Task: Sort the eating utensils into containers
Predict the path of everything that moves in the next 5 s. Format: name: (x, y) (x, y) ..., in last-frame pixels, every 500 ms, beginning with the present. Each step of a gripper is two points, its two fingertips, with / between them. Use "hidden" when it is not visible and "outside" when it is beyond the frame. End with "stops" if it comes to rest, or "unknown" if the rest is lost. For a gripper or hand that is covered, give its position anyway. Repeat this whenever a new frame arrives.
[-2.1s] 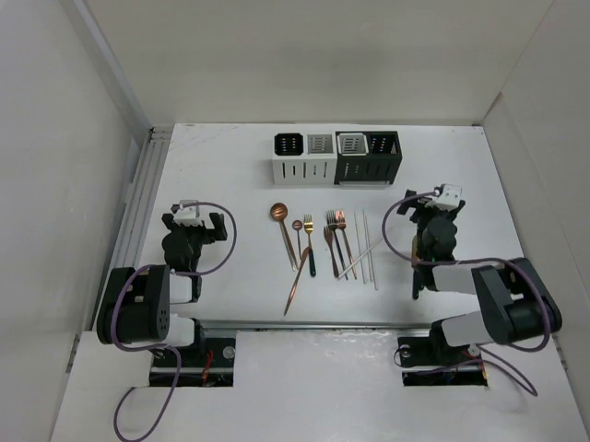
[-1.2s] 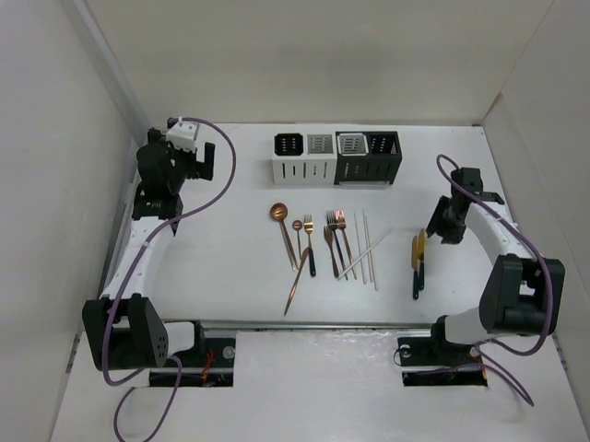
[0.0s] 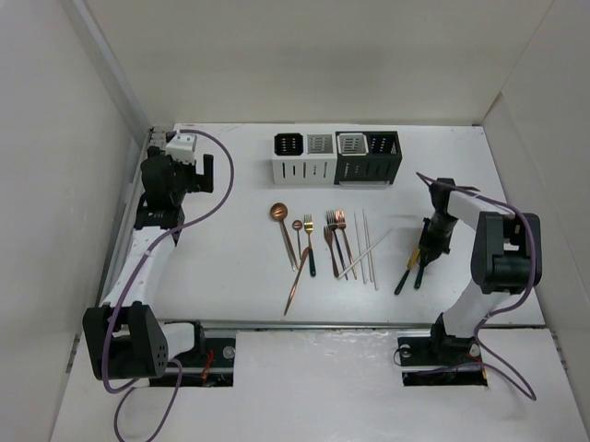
gold knife with dark handle: (423, 259) (432, 181) (428, 122) hidden hidden (380, 140) stops
robot's left gripper: (173, 162)/(209, 168) (175, 165)/(211, 172) (192, 166)/(223, 175) (218, 178)/(247, 188) (241, 196)/(268, 206) (277, 238)/(286, 242) (278, 234)/(285, 236) (283, 234)/(290, 236) (280, 234)/(285, 236) stops
robot's right gripper: (423, 264)/(423, 264) (432, 219)/(432, 219) (398, 104)/(398, 104) (387, 134)/(387, 134) (381, 138)/(408, 146) (386, 217)/(407, 227) (402, 220)/(423, 230) (406, 219)/(427, 230) (410, 218)/(431, 229) stops

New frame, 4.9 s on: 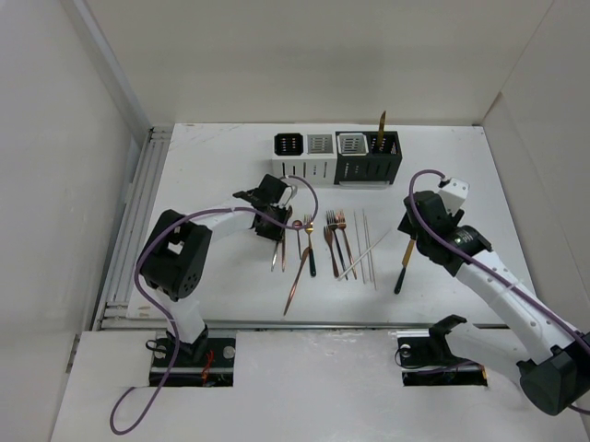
gold knife with dark handle: (406, 264) (406, 264) (406, 264) (406, 264) (406, 264) (406, 264) (406, 264) (403, 263) (399, 258) (406, 234) (431, 124)
silver spoon: (279, 238) (275, 237) (256, 219) (247, 178) hidden (286, 111) hidden (297, 141) stops
robot's left gripper: (276, 238)/(281, 240) (279, 236)/(281, 236) (251, 219)/(252, 220) (247, 173)/(249, 174) (279, 106)/(281, 107) (289, 113)/(291, 113) (285, 140)/(297, 141) (265, 131)/(282, 132) (242, 151)/(260, 152) (259, 178)/(276, 184) (275, 216)/(291, 224)
robot's right gripper: (410, 219)/(433, 229) (414, 214)/(437, 223) (413, 199)/(436, 208) (407, 186)/(429, 194) (393, 191)/(413, 199) (399, 203)/(419, 212) (392, 231)/(419, 244) (389, 269)/(409, 278) (392, 271)/(393, 271) (404, 252)/(406, 253) (416, 140)/(418, 141)

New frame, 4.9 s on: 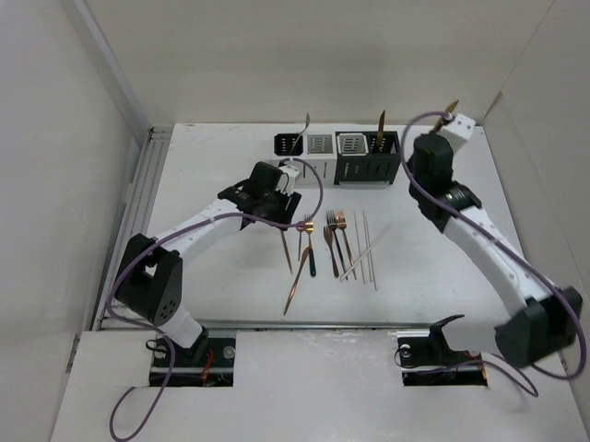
gold knife with dark handle: (438, 127) (395, 107) hidden hidden hidden (390, 141) stops
large copper spoon: (283, 238) (283, 238) (283, 238) (279, 238) (271, 237) (265, 216) (277, 132) hidden (295, 139) stops
robot's left gripper: (274, 214)/(290, 222) (277, 228)/(293, 234) (280, 233)/(294, 237) (282, 231)/(286, 232) (278, 229)/(279, 229) (268, 206)/(270, 207) (278, 117)/(280, 118) (289, 100)/(291, 101) (286, 121)/(292, 122) (272, 134)/(290, 138) (253, 178)/(274, 183)
robot's right gripper: (423, 150)/(425, 151) (394, 123)/(395, 123) (379, 140)/(389, 142) (380, 125)/(399, 129) (396, 110)/(418, 116) (404, 114)/(426, 121) (407, 114)/(429, 121) (412, 115)/(435, 121) (407, 135)/(440, 142) (382, 216)/(394, 221) (379, 237)/(392, 243)

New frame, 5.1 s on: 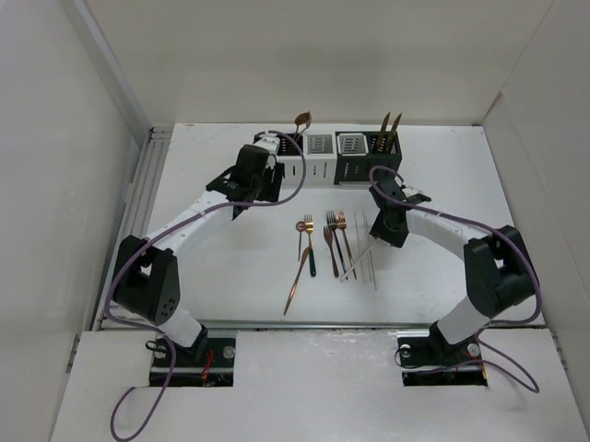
white chopstick: (364, 254) (364, 254) (374, 255) (369, 143) (355, 129) (357, 128) (363, 99) hidden hidden (363, 135) (363, 135)
robot's left gripper: (252, 184)/(273, 189) (247, 184)/(268, 189) (245, 182)/(265, 186) (257, 203)/(273, 211) (280, 225)/(292, 236) (285, 235)/(296, 248) (285, 237)/(296, 250) (286, 238)/(298, 251) (297, 256)/(308, 272) (296, 269)/(303, 285) (297, 277)/(297, 279)
robot's right gripper: (379, 237)/(391, 243) (377, 238)/(386, 241) (385, 235)/(385, 235) (384, 112)/(384, 112) (356, 104)/(356, 104) (356, 113)/(356, 113) (370, 76)/(370, 76) (365, 112)/(365, 112) (353, 118)/(374, 120) (374, 114)/(398, 119) (406, 122)/(431, 131)

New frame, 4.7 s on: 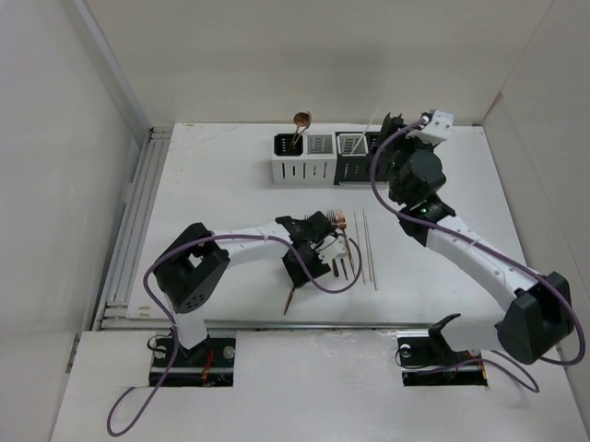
copper knife: (296, 281) (291, 276) (285, 264) (296, 234) (319, 194) (329, 168) (331, 163) (338, 159) (366, 137) (389, 122) (386, 135)
gold fork with dark handle: (310, 245) (318, 247) (318, 234) (316, 221) (317, 216) stops
robot's left gripper: (294, 272)/(301, 286) (297, 275)/(298, 277) (290, 260)/(291, 262) (297, 236)/(298, 238) (322, 190)/(323, 192) (330, 158)/(331, 159) (332, 161)/(334, 162) (327, 165)/(329, 166) (277, 155)/(304, 165) (257, 180)/(288, 190) (256, 192)/(286, 204)
robot's right gripper: (389, 116)/(414, 123) (409, 123)/(435, 132) (372, 142)/(403, 141) (358, 147)/(388, 144) (360, 155)/(386, 154) (339, 174)/(359, 172) (316, 183)/(331, 180) (313, 175)/(314, 175) (376, 118)/(377, 118) (381, 132)/(382, 132) (372, 130)/(390, 131)

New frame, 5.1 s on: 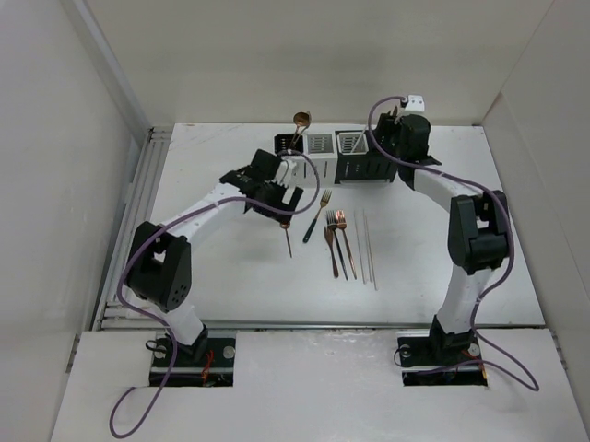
small copper spoon: (287, 237) (287, 237) (284, 236) (285, 178) hidden hidden (298, 132) (298, 132) (298, 132) (298, 132) hidden
gold fork with dark handle: (317, 216) (317, 216) (317, 216) (317, 216) (317, 216) (317, 216) (317, 216) (317, 216) (317, 216) (315, 212) (327, 135)
robot's left gripper: (262, 206)/(290, 220) (275, 231)/(295, 241) (286, 234)/(287, 235) (279, 203)/(281, 204) (301, 104)/(302, 105) (290, 124)/(292, 124) (273, 132)/(289, 136) (292, 191)/(305, 198) (307, 227)/(318, 235) (307, 222)/(310, 224) (314, 161)/(317, 163)
robot's right gripper: (374, 131)/(393, 132) (395, 120)/(416, 123) (416, 112)/(439, 115) (416, 114)/(440, 117) (415, 114)/(439, 118) (409, 121)/(434, 123) (388, 147)/(415, 146) (373, 161)/(399, 160) (377, 167)/(403, 166) (386, 165)/(414, 165) (371, 174)/(399, 171)

